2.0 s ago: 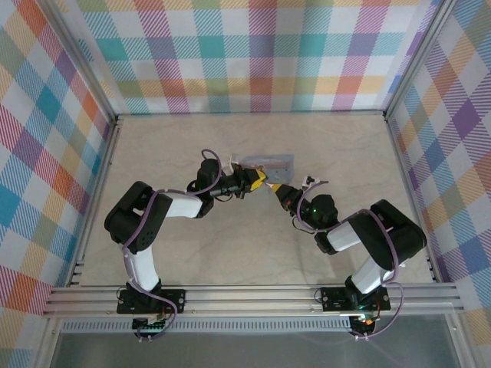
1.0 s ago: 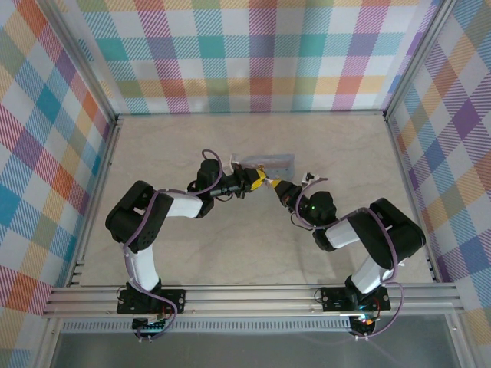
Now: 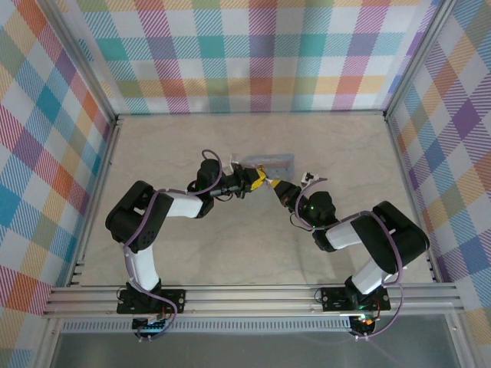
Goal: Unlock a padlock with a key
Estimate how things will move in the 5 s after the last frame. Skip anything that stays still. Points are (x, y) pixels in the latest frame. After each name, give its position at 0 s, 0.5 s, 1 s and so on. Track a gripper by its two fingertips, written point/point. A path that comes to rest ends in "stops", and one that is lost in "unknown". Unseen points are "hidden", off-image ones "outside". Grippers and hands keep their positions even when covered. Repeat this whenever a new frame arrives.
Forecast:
small key: (269, 181) (269, 183) (269, 182) (268, 181) (266, 180) (265, 180) (264, 181) (265, 183) (267, 186) (268, 189) (269, 192)
robot's right gripper: (274, 180)/(274, 180) (274, 183)/(274, 183) (274, 181)/(274, 181) (272, 181)/(273, 181) (272, 180)/(272, 180) (268, 180)/(268, 180) (267, 180)/(267, 180) (270, 183)/(270, 183) (273, 183)/(273, 183) (271, 189)/(271, 189) (273, 193)/(273, 194)

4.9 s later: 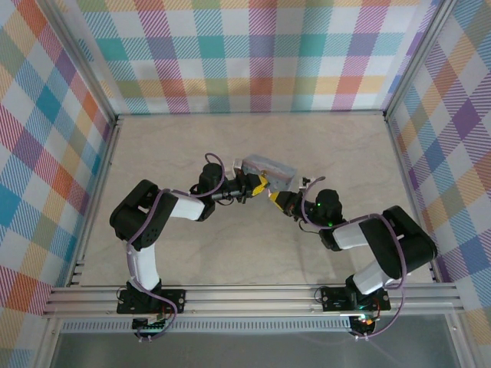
small key: (269, 192) (269, 192) (269, 192) (267, 191) (267, 191) (267, 190) (267, 189) (266, 188) (266, 188) (266, 186) (264, 183)
robot's right gripper: (272, 193)/(272, 193) (271, 193)/(271, 193) (272, 192)/(272, 192) (271, 192)/(271, 192) (271, 191)/(271, 191) (272, 189)/(272, 189) (272, 186)/(272, 186) (271, 184)/(271, 185) (272, 184)/(272, 185) (270, 182)/(270, 183) (267, 176)/(267, 177)

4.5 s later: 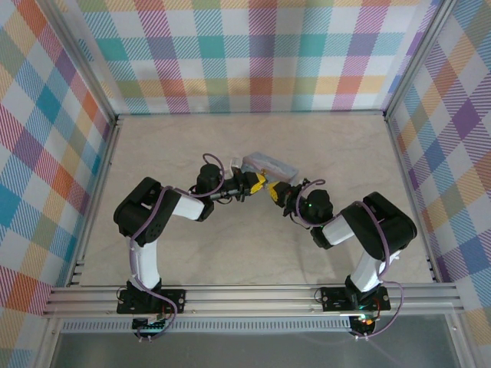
translucent plastic box: (269, 173) (266, 169) (262, 166) (262, 166) (271, 174) (272, 178) stops
robot's left gripper: (266, 181)/(266, 180) (263, 176)/(263, 175) (261, 173)/(261, 172) (262, 175)/(262, 174) (267, 188)/(267, 187) (266, 189)/(267, 188) (267, 190)/(267, 189) (268, 189)/(268, 188) (268, 188)/(268, 188) (267, 190)/(268, 189) (262, 200)/(265, 196)
robot's right gripper: (270, 182)/(270, 183) (266, 176)/(266, 177) (264, 173)/(264, 173) (263, 173)/(262, 177) (271, 185)/(272, 192) (278, 183)/(285, 185) (264, 196)/(273, 194) (264, 195)/(274, 191) (263, 192)/(271, 189) (267, 193)/(267, 193) (265, 203)/(265, 203)

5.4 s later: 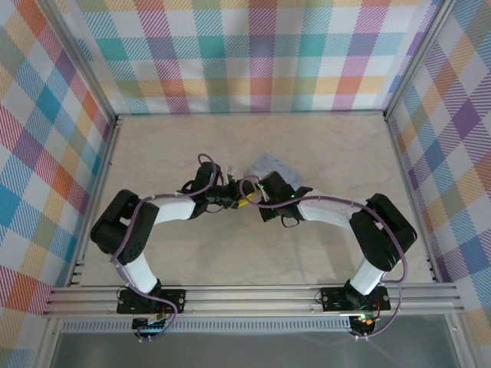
translucent plastic box: (273, 178) (277, 179) (281, 179) (281, 179) (281, 180) (280, 185) (281, 185) (285, 185) (284, 185) (286, 181) (285, 175)
robot's left gripper: (252, 196)/(257, 190) (244, 169)/(254, 164) (250, 174)/(260, 170) (252, 175)/(260, 172) (254, 173)/(261, 171) (255, 171)/(261, 169) (256, 169)/(261, 167) (259, 171)/(262, 170) (259, 172)/(261, 171) (259, 174)/(261, 174) (258, 177)/(259, 177)
robot's right gripper: (264, 204)/(265, 203) (269, 205)/(270, 205) (271, 207)/(272, 207) (268, 206)/(269, 205) (267, 204)/(267, 204) (261, 204)/(262, 204) (260, 203)/(260, 203) (263, 204)/(264, 204) (264, 205)/(264, 205) (267, 207)/(276, 205) (272, 200)/(284, 198)

